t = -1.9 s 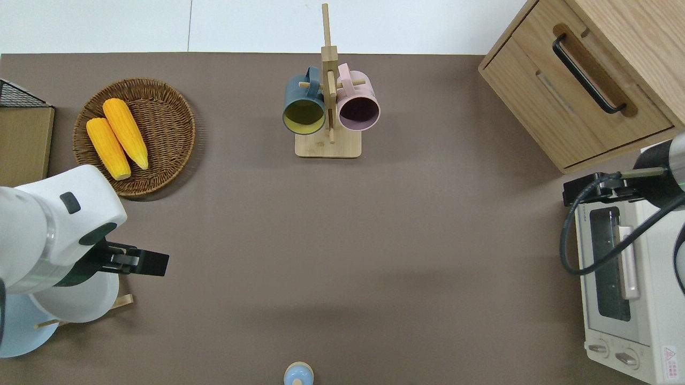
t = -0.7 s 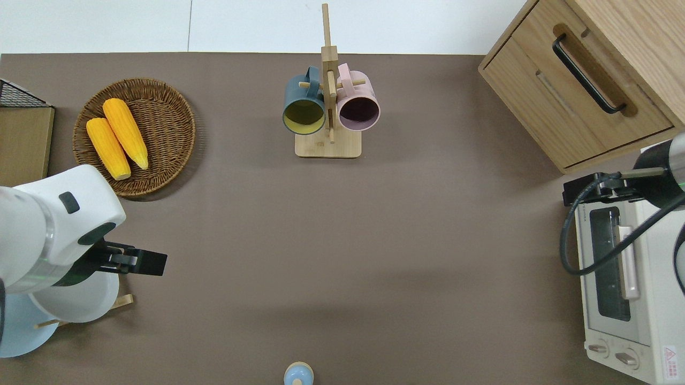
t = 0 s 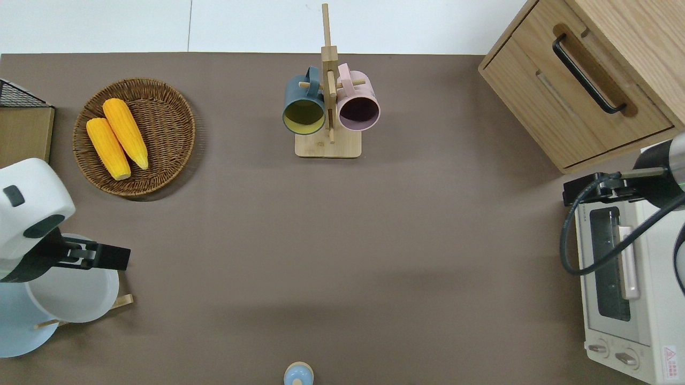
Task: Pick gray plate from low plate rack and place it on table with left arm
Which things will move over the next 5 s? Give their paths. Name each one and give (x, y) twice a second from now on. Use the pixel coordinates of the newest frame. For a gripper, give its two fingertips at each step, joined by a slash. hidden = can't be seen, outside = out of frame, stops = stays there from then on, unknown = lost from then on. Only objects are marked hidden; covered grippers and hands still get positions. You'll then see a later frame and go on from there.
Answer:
left gripper: (128, 260)/(127, 259) (64, 262)/(68, 261) (32, 267)/(37, 265) (15, 265)/(23, 264) (21, 262)/(29, 261) (29, 259)/(35, 259) (37, 257)/(41, 258) (52, 258)/(55, 259) (67, 264)/(69, 266) (61, 266)/(64, 266) (52, 267)/(55, 267)

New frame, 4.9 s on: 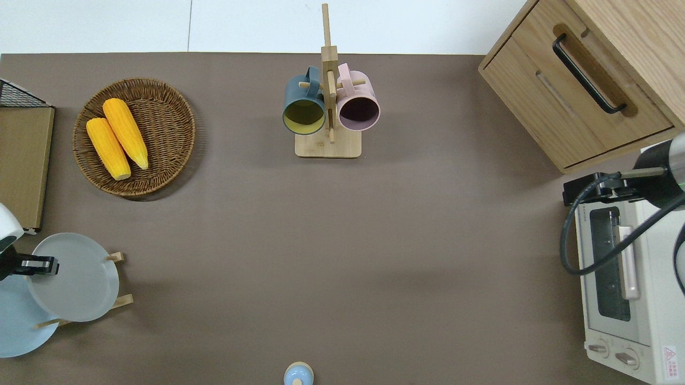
gray plate: (73, 277) (61, 284) (44, 298) (53, 317) (98, 321) (133, 313) (163, 303) (187, 296) (202, 293) (211, 292) (222, 291)
left gripper: (56, 266)/(59, 266) (43, 268)/(46, 268) (24, 277)/(28, 277) (34, 292)/(37, 292) (78, 302)/(80, 301) (113, 299)/(114, 298) (144, 292)/(144, 291) (169, 288)/(169, 288) (185, 285)/(185, 285) (192, 282)/(192, 283) (184, 275)/(182, 277)

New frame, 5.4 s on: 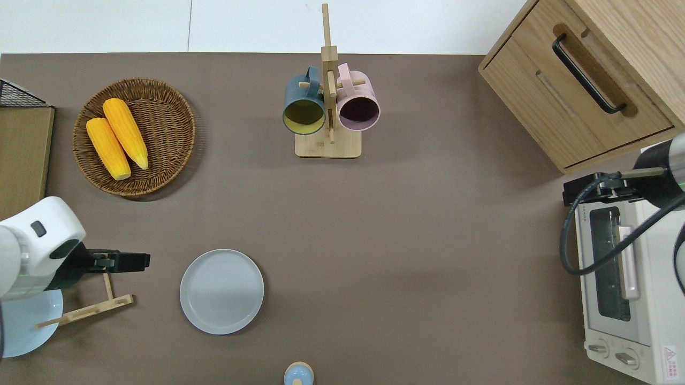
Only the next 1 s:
left gripper: (149, 260)/(144, 264) (130, 255)/(125, 260) (116, 258)/(111, 263)

